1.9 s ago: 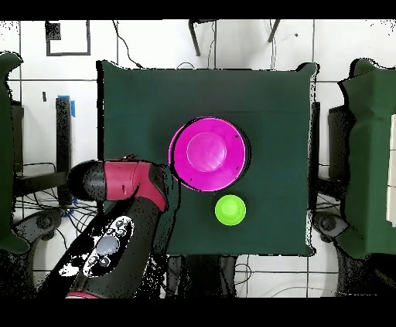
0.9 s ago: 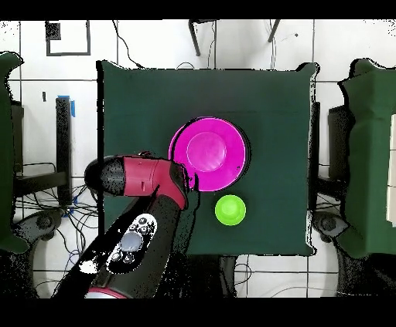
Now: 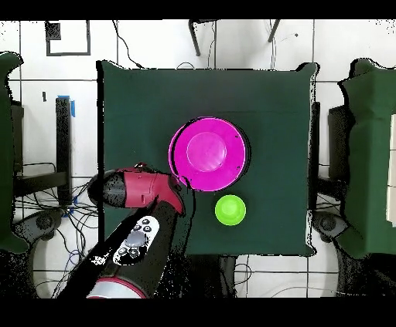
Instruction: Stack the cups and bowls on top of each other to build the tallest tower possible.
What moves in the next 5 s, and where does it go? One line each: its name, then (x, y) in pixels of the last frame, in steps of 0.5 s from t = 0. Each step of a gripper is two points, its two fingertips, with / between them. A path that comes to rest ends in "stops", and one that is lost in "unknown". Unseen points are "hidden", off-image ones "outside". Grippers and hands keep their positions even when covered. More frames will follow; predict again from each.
gripper: (158, 170)/(168, 178) (159, 187)/(169, 194) (161, 204)/(170, 210) (164, 214)/(173, 220) (178, 216)/(187, 221) (192, 220)/(201, 224) (200, 222)/(210, 226) (210, 225)/(219, 228) (216, 224)/(225, 227) (220, 224)/(230, 227) (225, 226)/(234, 229)

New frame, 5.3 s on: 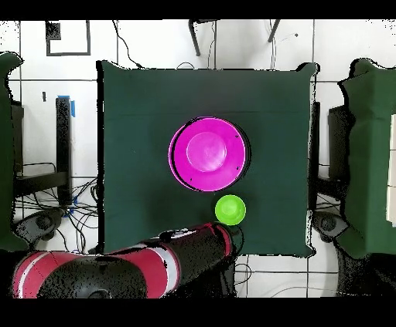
small green cup: (230, 210) (230, 210) (230, 210) (230, 210) (230, 210) (230, 207) (231, 204) (232, 202) (230, 200) (227, 199) (226, 202)
gripper: (225, 227)/(235, 230) (225, 228)/(235, 231) (225, 228)/(235, 231) (226, 228)/(236, 231) (223, 223)/(234, 226) (221, 219)/(231, 222) (223, 217)/(234, 220) (225, 215)/(236, 219) (219, 213)/(230, 216) (213, 213)/(224, 216) (209, 218)/(220, 221)

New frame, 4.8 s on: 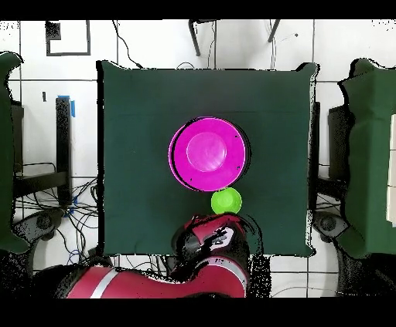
gripper: (210, 216)/(221, 219) (209, 220)/(220, 223) (204, 222)/(215, 223) (204, 222)/(215, 222) (207, 218)/(218, 218) (211, 218)/(221, 218) (213, 220)/(223, 219) (222, 223)/(223, 223) (223, 220)/(223, 220) (228, 218)/(228, 218) (225, 217)/(227, 217)

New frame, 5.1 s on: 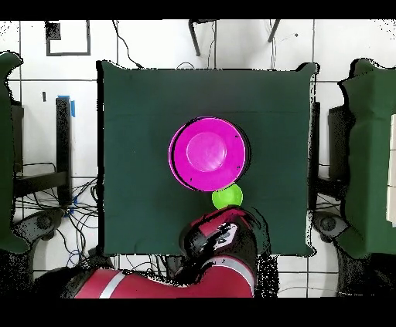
gripper: (225, 217)/(227, 217) (219, 215)/(230, 217) (215, 217)/(226, 218) (209, 221)/(220, 221) (211, 220)/(221, 220) (215, 219)/(226, 219) (223, 219)/(233, 219) (227, 218)/(232, 218) (231, 219)/(233, 219) (229, 218)/(239, 217) (224, 213)/(234, 212)

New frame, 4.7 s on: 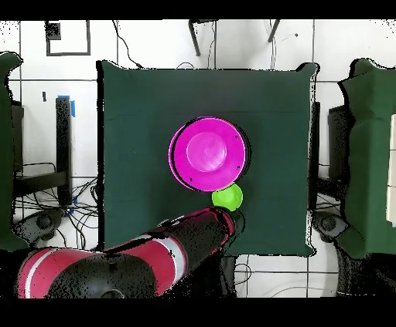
small green cup: (227, 197) (226, 196) (228, 191) (230, 188) (230, 188) (226, 189) (226, 190) (225, 191) (223, 192) (224, 193) (229, 193)
gripper: (226, 216)/(236, 216) (223, 209)/(233, 208) (221, 203)/(231, 203) (222, 199)/(232, 199) (220, 198)/(231, 197) (210, 196)/(220, 196) (203, 195)/(214, 195) (200, 196)/(210, 194) (201, 195)/(210, 194) (208, 194)/(208, 194) (210, 194)/(210, 194)

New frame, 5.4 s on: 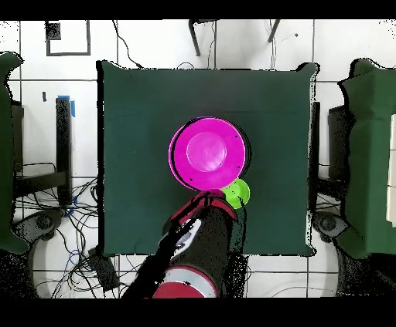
small green cup: (234, 193) (247, 199) (261, 207) (277, 209) (275, 205) (270, 201) (259, 193) (251, 183) (246, 175) (239, 168) (234, 163)
gripper: (218, 194)/(218, 194) (229, 197)/(229, 197) (245, 202)/(245, 202) (259, 204)/(259, 204) (256, 201)/(256, 201) (249, 196)/(249, 196) (238, 189)/(238, 189) (228, 178)/(228, 178) (226, 172)/(226, 172) (219, 164)/(219, 164) (197, 156)/(197, 156)

